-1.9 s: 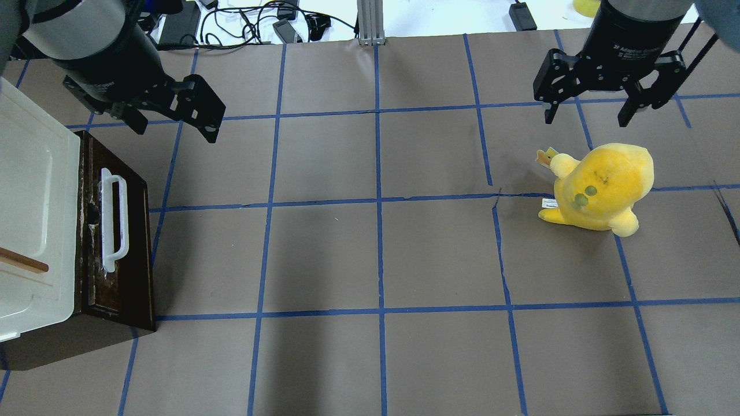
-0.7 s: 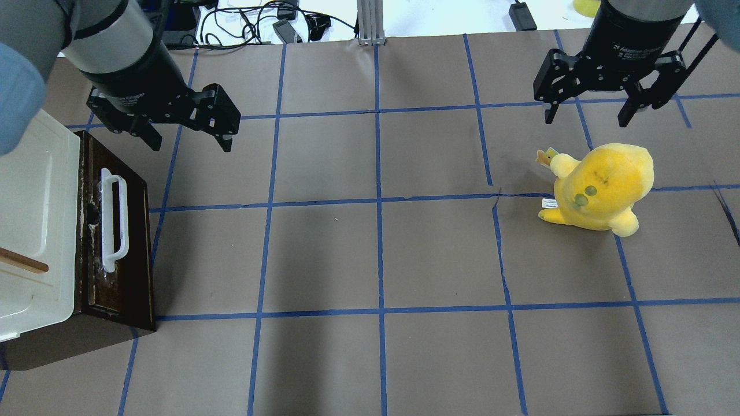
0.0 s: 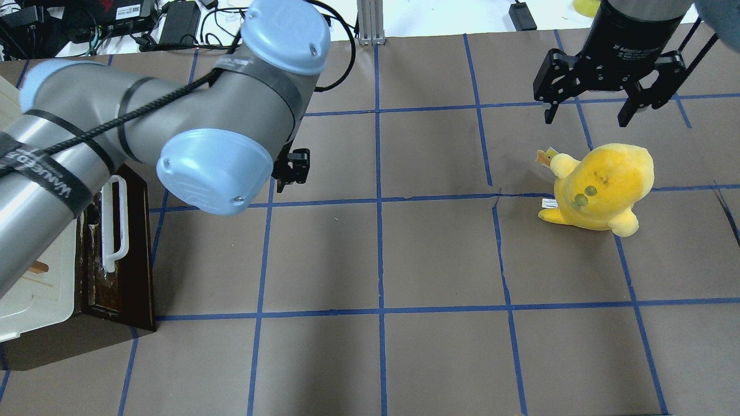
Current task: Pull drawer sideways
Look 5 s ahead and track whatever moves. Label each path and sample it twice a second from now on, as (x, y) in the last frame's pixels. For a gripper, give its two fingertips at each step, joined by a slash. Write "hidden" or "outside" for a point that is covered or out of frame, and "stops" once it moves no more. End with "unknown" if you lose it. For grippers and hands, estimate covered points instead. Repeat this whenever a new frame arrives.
robot's left gripper: (218, 181)/(275, 186) (175, 191)/(223, 205) (136, 192)/(179, 212) (119, 199)/(158, 221) (119, 205)/(154, 226) (95, 199)/(128, 221) (99, 195)/(126, 214) (103, 197)/(127, 214) (109, 207)/(120, 213) stops

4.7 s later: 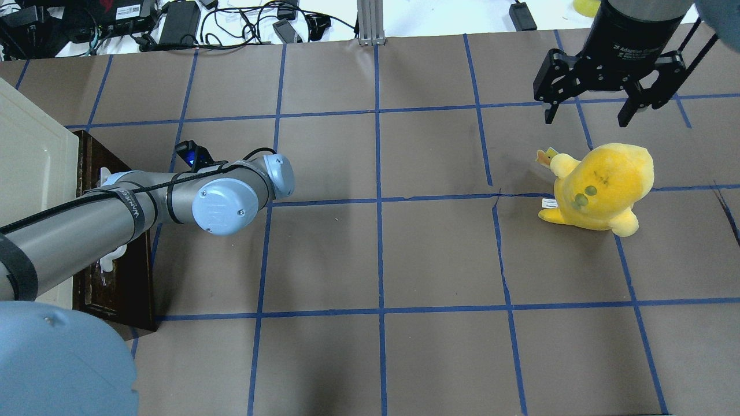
dark wooden drawer with white handle: (112, 229) (113, 228) (114, 227) (116, 225) (120, 223) (123, 222) (127, 221) (131, 221) stops
robot's left gripper: (107, 206)/(115, 211) (109, 203)/(116, 208) (114, 193)/(122, 199) (123, 195)/(131, 200) (136, 192)/(143, 197) (141, 190)/(148, 195) (155, 185)/(162, 190) (165, 182)/(172, 187) (171, 180)/(178, 185) (176, 179)/(183, 184) (179, 178)/(187, 183)

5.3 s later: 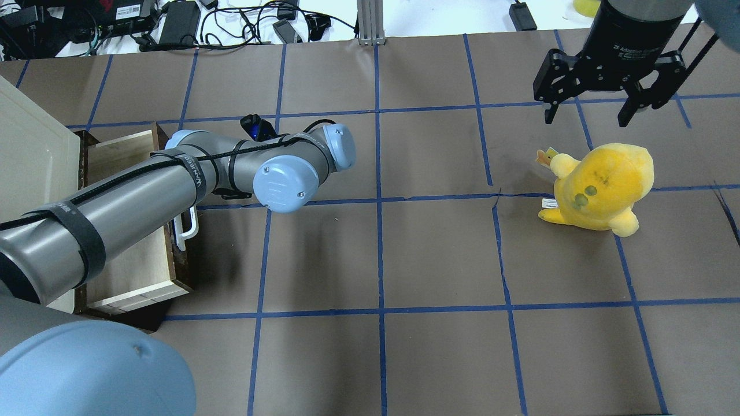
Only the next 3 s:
robot's left gripper: (175, 175)/(192, 188) (171, 167)/(206, 191) (206, 167)/(251, 185) (225, 144)/(281, 156) (194, 144)/(258, 144) (170, 137)/(236, 139) (168, 135)/(235, 137)

